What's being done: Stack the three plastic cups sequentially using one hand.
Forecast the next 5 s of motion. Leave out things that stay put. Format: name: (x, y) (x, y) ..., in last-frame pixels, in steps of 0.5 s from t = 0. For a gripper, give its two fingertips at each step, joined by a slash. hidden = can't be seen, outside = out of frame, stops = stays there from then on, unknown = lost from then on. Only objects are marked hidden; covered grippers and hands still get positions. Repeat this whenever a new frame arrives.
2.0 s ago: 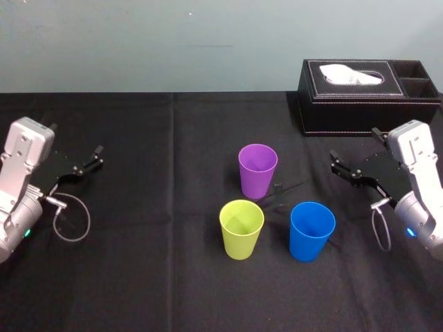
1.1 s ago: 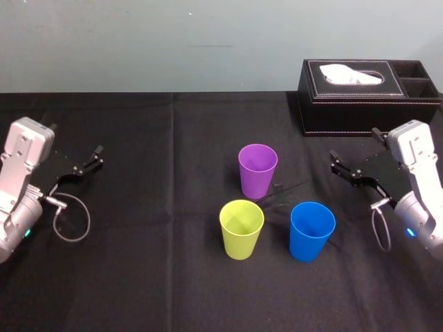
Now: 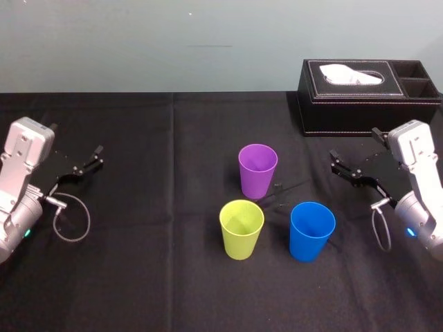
robot's right gripper: (333, 151)/(372, 132) (345, 150)/(385, 132) (352, 155)/(391, 135) (344, 179)/(379, 154) (341, 209)/(372, 181) (344, 237)/(374, 206) (343, 241)/(373, 209) (331, 249)/(360, 214) (330, 245)/(359, 209) (333, 254)/(362, 218) (328, 264)/(356, 230)

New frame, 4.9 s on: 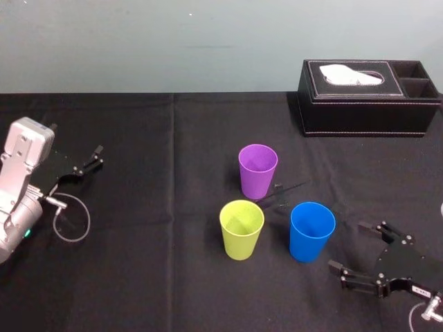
blue plastic cup: (311, 231) (311, 231) (311, 231) (310, 231) (310, 231) (311, 230) (311, 230) (311, 230) (314, 228) (319, 225) (327, 197)
robot's right gripper: (329, 263)/(357, 229) (319, 268)/(347, 233) (312, 264)/(339, 231) (305, 254)/(333, 222) (299, 247)/(327, 216) (293, 240)/(321, 211) (294, 240)/(321, 211) (296, 236)/(318, 214) (297, 236)/(317, 214) (302, 234)/(323, 212) (317, 209)/(340, 187)

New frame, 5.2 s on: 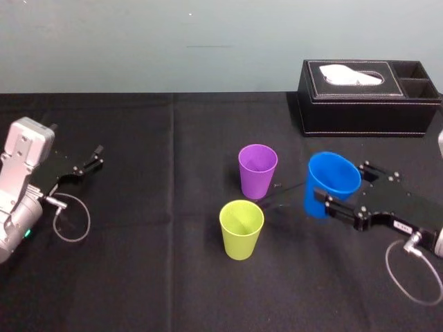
blue plastic cup: (331, 183) (304, 151) (279, 142) (266, 137) (262, 140) (260, 145) (259, 148) (258, 155) (258, 165) stops
robot's right gripper: (316, 191)/(339, 168) (288, 158)/(312, 134) (261, 147)/(283, 124) (251, 141)/(272, 119) (247, 143)/(268, 122) (246, 150)/(266, 130) (246, 152)/(267, 133) (243, 155)/(271, 129) (243, 155)/(271, 128) (243, 155)/(271, 128) (257, 157)/(287, 129)

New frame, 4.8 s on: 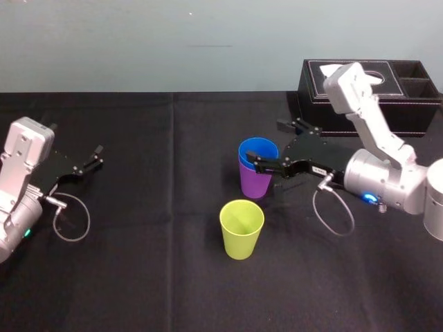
robot's right gripper: (247, 154)/(277, 126) (276, 170)/(305, 140) (287, 232)/(312, 197) (271, 251)/(295, 216) (256, 257)/(278, 221) (247, 253)/(268, 218) (236, 246)/(258, 211) (225, 244)/(247, 210) (227, 241)/(245, 212) stops

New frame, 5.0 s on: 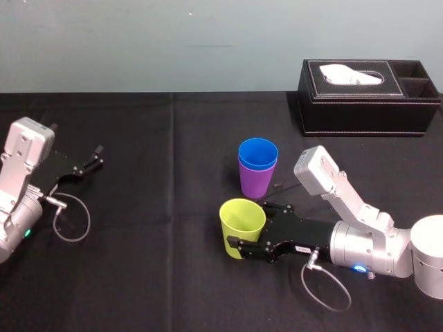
lime green plastic cup: (242, 228) (252, 206) (265, 173) (273, 140) (269, 133) (265, 129) (262, 131) (261, 137) (258, 156) (258, 160) (258, 160)
robot's right gripper: (228, 239)/(244, 214) (234, 225)/(250, 200) (250, 185)/(269, 159) (256, 151)/(276, 128) (253, 143)/(272, 120) (251, 138)/(269, 117) (248, 141)/(266, 120) (247, 146)/(265, 125) (246, 148)/(267, 123) (245, 149)/(269, 121) (259, 141)/(285, 114)

